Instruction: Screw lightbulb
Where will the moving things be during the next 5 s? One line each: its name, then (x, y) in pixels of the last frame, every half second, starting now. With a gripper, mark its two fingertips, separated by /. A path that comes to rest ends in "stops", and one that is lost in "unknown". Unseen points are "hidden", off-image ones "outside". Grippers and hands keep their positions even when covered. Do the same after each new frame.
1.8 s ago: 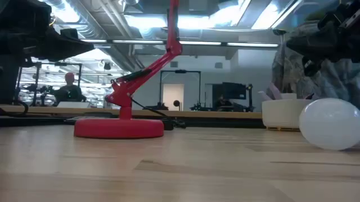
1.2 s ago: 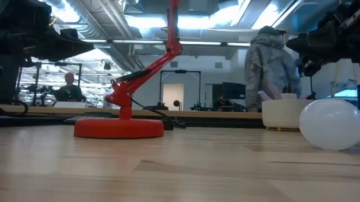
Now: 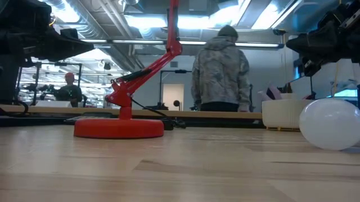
left gripper: (93, 48)/(93, 45) (92, 47)/(92, 44) (91, 24)/(90, 20) (94, 4)/(92, 3) outside outside outside (318, 65)/(355, 36) (323, 53)/(355, 25) (304, 66)/(339, 53) (312, 69)/(349, 50)
right gripper: (286, 45)/(286, 43) (286, 45)/(286, 43) (286, 45)/(286, 43) (286, 45)/(287, 43) (290, 43)/(291, 40) (292, 43)/(293, 40) stops

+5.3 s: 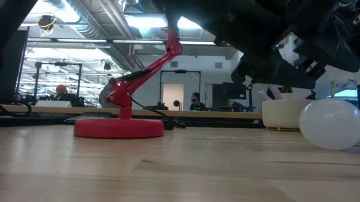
white light bulb: (334, 124) (336, 125) (340, 122) (343, 123) (347, 124) (348, 125) (346, 125) (343, 124) hidden hidden hidden
left gripper: (315, 86)/(357, 69) (318, 113)/(359, 109) (324, 111)/(359, 105) (327, 115)/(359, 107) (330, 120)/(359, 109) (331, 125)/(359, 115) (329, 129)/(359, 124) (326, 130)/(359, 126) outside outside outside
right gripper: (294, 43)/(295, 40) (294, 43)/(295, 40) (294, 43)/(295, 40) (294, 43)/(295, 40) (294, 43)/(295, 40) (294, 43)/(295, 40) (294, 43)/(295, 40) (298, 36)/(299, 34) (307, 20)/(310, 19) (316, 4)/(321, 3) (303, 7)/(315, 0)

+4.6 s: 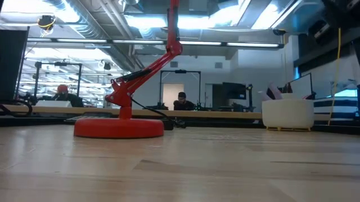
right gripper: (318, 1)/(323, 0) (300, 9)/(313, 0) (285, 8)/(303, 0) (274, 0)/(292, 0) (267, 0)/(284, 0) outside outside outside outside outside (247, 8)/(246, 6)

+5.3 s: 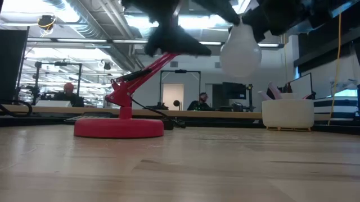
white light bulb: (241, 49) (237, 41) (232, 37) (232, 38) (232, 35) hidden hidden hidden hidden hidden hidden
left gripper: (211, 53)/(238, 22) (224, 44)/(247, 12) (224, 40)/(247, 14) (227, 31)/(243, 15) (226, 27)/(245, 12) outside outside outside outside outside outside
right gripper: (242, 21)/(241, 16) (238, 15)/(238, 8) (232, 13)/(228, 6) (234, 13)/(231, 5) (252, 11)/(254, 0) (271, 8)/(288, 0) (278, 3)/(304, 0) (265, 2)/(286, 0) outside outside outside

